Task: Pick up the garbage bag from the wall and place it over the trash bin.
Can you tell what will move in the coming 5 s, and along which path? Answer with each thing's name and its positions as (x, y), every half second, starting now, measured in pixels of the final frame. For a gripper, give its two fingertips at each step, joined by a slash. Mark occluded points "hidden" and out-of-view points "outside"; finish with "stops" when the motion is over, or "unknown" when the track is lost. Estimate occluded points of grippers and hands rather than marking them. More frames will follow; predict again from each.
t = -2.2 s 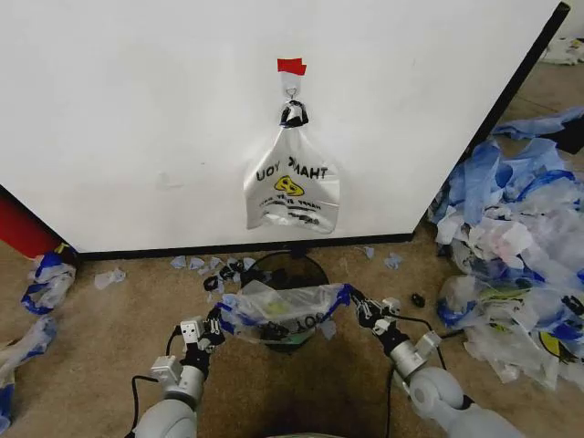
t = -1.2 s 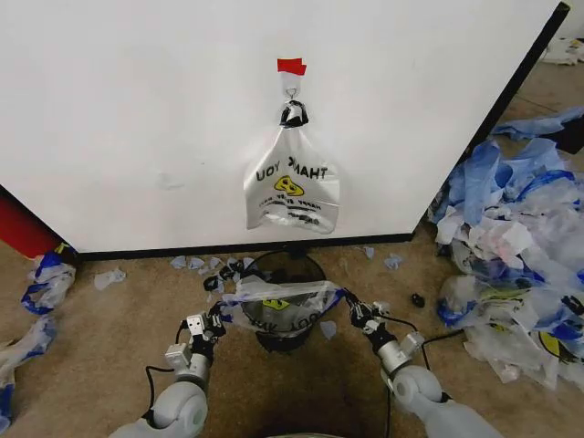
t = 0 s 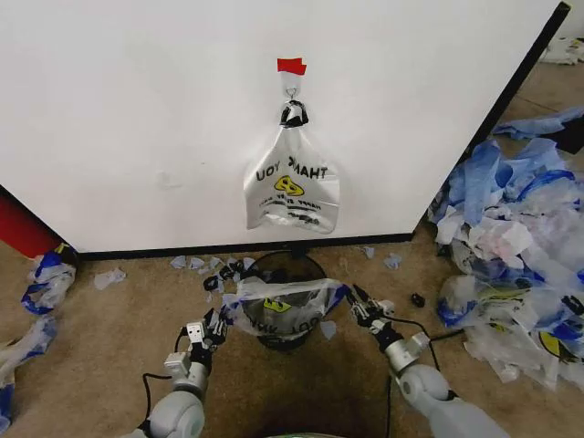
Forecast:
clear plastic bag with blue handles: (284, 308) (283, 308) (282, 309) (282, 309) (284, 309) (284, 309) (284, 309) (284, 309) (284, 309) (293, 310) (297, 315)
robot's left gripper: (212, 310)/(225, 308) (192, 313)/(222, 310) (191, 316)/(224, 317) (212, 323)/(245, 329) (187, 281)/(224, 288) (210, 221)/(241, 232) (279, 224)/(302, 241) (276, 238)/(296, 259) (271, 250)/(282, 266) (281, 262)/(283, 264) (274, 267)/(274, 267)
robot's right gripper: (355, 287)/(347, 288) (374, 289)/(353, 297) (396, 282)/(376, 296) (404, 274)/(386, 289) (424, 256)/(405, 267) (426, 223)/(405, 228) (455, 220)/(430, 223) (467, 224)/(441, 226) (464, 227)/(438, 229) stops

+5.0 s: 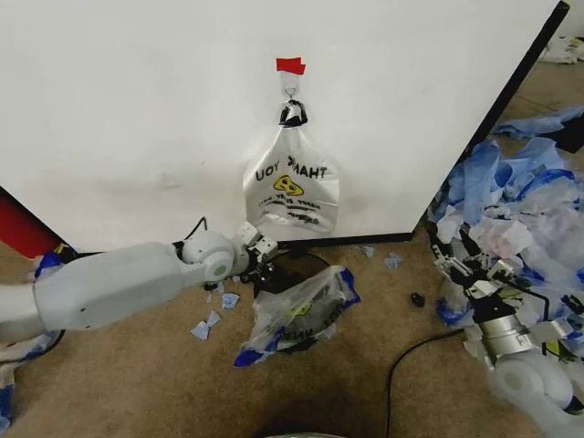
clear plastic bag with blue handles: (297, 315) (297, 303) (284, 287) (266, 301) (271, 302) (282, 316) stops
black mesh trash bin: (294, 300) (288, 297) (271, 283) (255, 296) (259, 297) (269, 301) stops
robot's left gripper: (274, 267)/(274, 267) (259, 269)/(259, 269) (235, 269)/(235, 269) (214, 290)/(214, 290) (219, 292)/(219, 292) (224, 299)/(235, 295) (188, 258)/(218, 249) (185, 236)/(218, 231) (173, 245)/(208, 240) (169, 248)/(204, 244) (172, 254)/(207, 249)
robot's right gripper: (461, 230)/(435, 231) (464, 227)/(440, 226) (456, 238)/(433, 237) (452, 239)/(428, 238) (452, 238)/(429, 238) (448, 240)/(424, 240) (437, 234)/(418, 228) (375, 272)/(348, 261) (348, 285)/(317, 277) (328, 283)/(296, 277) (321, 290)/(290, 284)

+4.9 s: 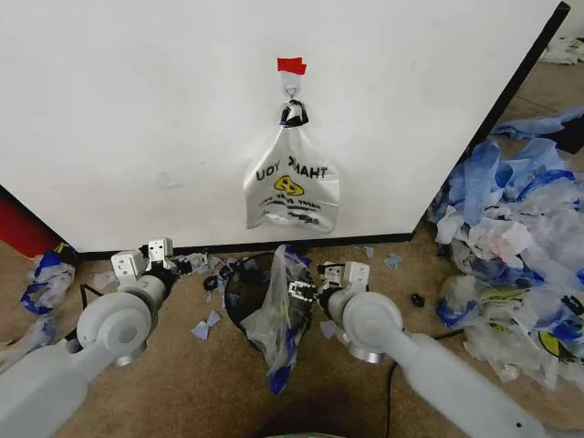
clear plastic bag with blue handles: (279, 314) (279, 314) (281, 315) (286, 310) (297, 269) (312, 255) (290, 262) (288, 263) (290, 261) (290, 262) (298, 262)
black mesh trash bin: (269, 302) (269, 302) (269, 301) (272, 295) (283, 266) (297, 253) (274, 267) (271, 269) (275, 266) (276, 262) (285, 262)
robot's left gripper: (172, 252)/(206, 247) (172, 258)/(206, 252) (173, 256)/(207, 251) (173, 255)/(207, 250) (185, 217)/(219, 210) (243, 199)/(276, 193) (251, 199)/(281, 191) (264, 206)/(294, 198) (270, 206)/(286, 201) (275, 206)/(275, 206) (271, 210)/(272, 210)
robot's right gripper: (324, 288)/(293, 282) (320, 294)/(291, 286) (313, 291)/(300, 288) (310, 288)/(310, 288) (319, 243)/(318, 243) (335, 228)/(335, 228) (314, 233)/(314, 233) (303, 236)/(303, 236) (309, 234)/(309, 234) (310, 232)/(310, 232) (322, 226)/(322, 226)

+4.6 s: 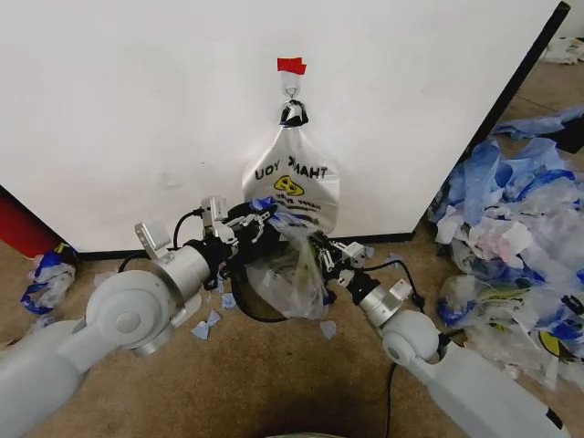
clear plastic bag with blue handles: (290, 263) (300, 262) (309, 261) (314, 258) (319, 255) (324, 254) (330, 248) (332, 238) (336, 237) (340, 237) (336, 240)
black mesh trash bin: (276, 262) (287, 262) (298, 263) (303, 259) (307, 256) (310, 255) (317, 250) (320, 244) (329, 242) (338, 241) (335, 243)
robot's left gripper: (274, 207)/(275, 207) (270, 211)/(271, 211) (265, 211)/(265, 211) (265, 217)/(265, 217) (267, 223)/(267, 223) (262, 224)/(262, 224) (264, 227)/(264, 227) (244, 229)/(258, 226) (202, 219)/(233, 212) (232, 229)/(267, 221) (243, 248)/(275, 240)
robot's right gripper: (310, 231)/(310, 231) (326, 226)/(325, 226) (340, 229)/(340, 229) (350, 224)/(350, 224) (356, 218)/(356, 218) (358, 217)/(358, 217) (368, 210)/(368, 210) (361, 215)/(361, 215) (367, 215)/(367, 215) (376, 227)/(376, 227) (390, 230)/(390, 230)

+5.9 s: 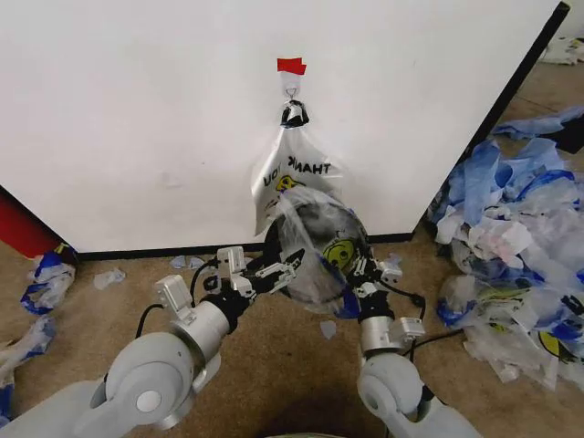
clear plastic bag with blue handles: (320, 251) (308, 257) (302, 258) (301, 255) (302, 255) (302, 255) (311, 251) (319, 248) (326, 247) (332, 245) (334, 242)
black mesh trash bin: (318, 251) (303, 261) (300, 263) (300, 261) (301, 260) (303, 258) (316, 252) (326, 247) (332, 244) (338, 241) (339, 237)
robot's left gripper: (269, 255)/(301, 250) (265, 259)/(298, 253) (264, 264)/(297, 259) (263, 265)/(296, 260) (273, 269)/(294, 265) (278, 266)/(280, 266) (277, 265)/(277, 265) (279, 267)/(280, 267) (285, 268)/(285, 268) (289, 270)/(289, 270) (284, 268)/(298, 267)
robot's right gripper: (363, 236)/(362, 236) (348, 241)/(348, 241) (343, 240)/(343, 240) (343, 237)/(343, 237) (348, 236)/(348, 236) (347, 237)/(346, 237) (354, 236)/(354, 236) (366, 238)/(366, 238) (383, 235)/(382, 235) (379, 235)/(379, 235) (377, 235)/(377, 235)

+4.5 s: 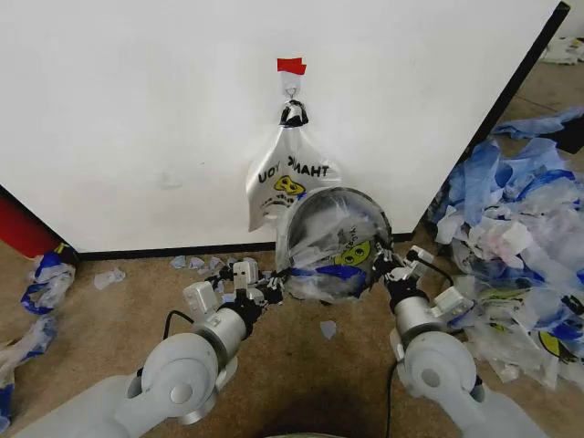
clear plastic bag with blue handles: (332, 245) (334, 242) (330, 241) (324, 241) (303, 231) (295, 249) (300, 247) (294, 253) (294, 254) stops
black mesh trash bin: (338, 241) (339, 237) (335, 237) (329, 237) (308, 231) (300, 242) (303, 242) (297, 249) (297, 250) (294, 252) (294, 254)
robot's left gripper: (289, 270)/(289, 270) (284, 268)/(298, 267) (265, 265)/(295, 260) (283, 246)/(318, 248) (306, 269)/(340, 284) (288, 259)/(322, 272) (299, 274)/(335, 290) (298, 273)/(333, 290) (286, 278)/(320, 299) (282, 267)/(316, 291) (290, 276)/(322, 299)
robot's right gripper: (379, 235)/(379, 235) (377, 235)/(377, 235) (390, 228)/(390, 228) (374, 223)/(374, 223) (348, 208)/(348, 208) (344, 217)/(344, 217) (346, 219)/(346, 219) (337, 225)/(337, 225) (338, 225)/(338, 225) (335, 227)/(335, 227) (335, 229)/(334, 229)

